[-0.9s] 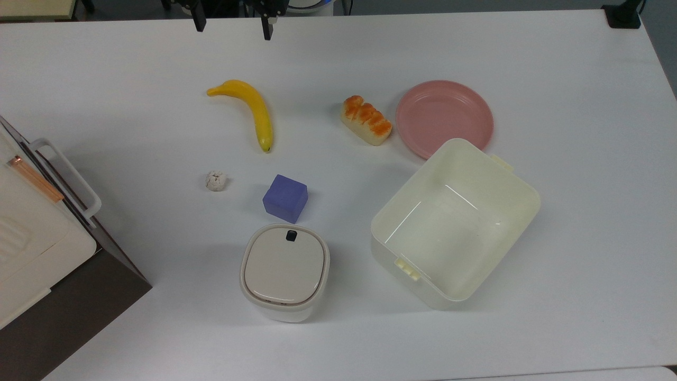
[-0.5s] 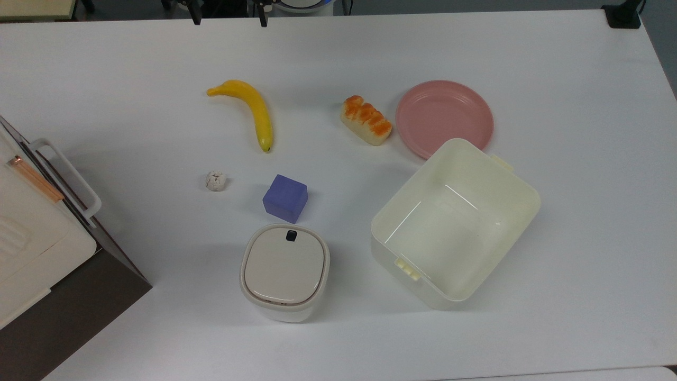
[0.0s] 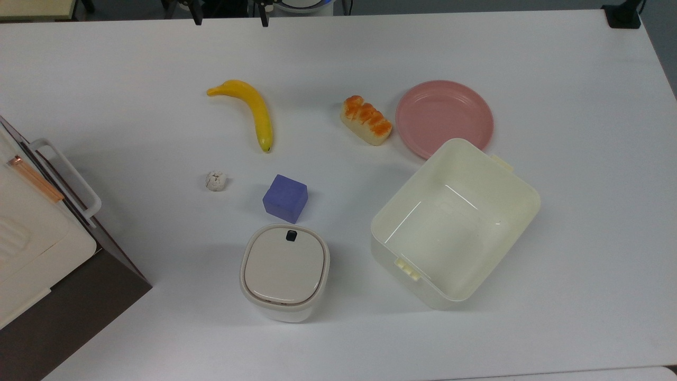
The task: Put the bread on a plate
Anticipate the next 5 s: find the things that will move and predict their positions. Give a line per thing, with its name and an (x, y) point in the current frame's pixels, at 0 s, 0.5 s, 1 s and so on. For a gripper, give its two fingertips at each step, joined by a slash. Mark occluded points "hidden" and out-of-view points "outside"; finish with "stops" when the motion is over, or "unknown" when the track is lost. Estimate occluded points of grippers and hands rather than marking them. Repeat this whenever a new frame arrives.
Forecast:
bread loaf: (366, 120) (366, 120) (366, 120) (366, 120) (366, 120) (366, 120) (366, 120) (366, 120) (366, 120) (366, 123) (379, 127)
gripper: (202, 19)/(262, 21) (204, 19)/(264, 21) (204, 19)/(264, 21) (232, 30)/(291, 30) (312, 83)/(357, 84) (330, 113)/(369, 111) (333, 113)/(371, 107) (347, 105)/(383, 96) (348, 107)/(381, 96) (346, 109)/(353, 107) (361, 110)/(362, 110)

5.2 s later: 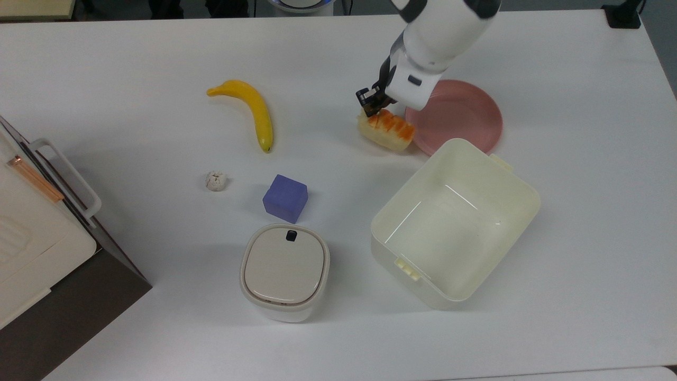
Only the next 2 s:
bread loaf: (386, 128) (404, 130) (429, 113) (435, 116) (437, 117)
gripper: (370, 112)/(371, 111) (376, 115)/(378, 115) (423, 90)/(425, 90) (405, 102)/(431, 98) (353, 65)/(398, 60)

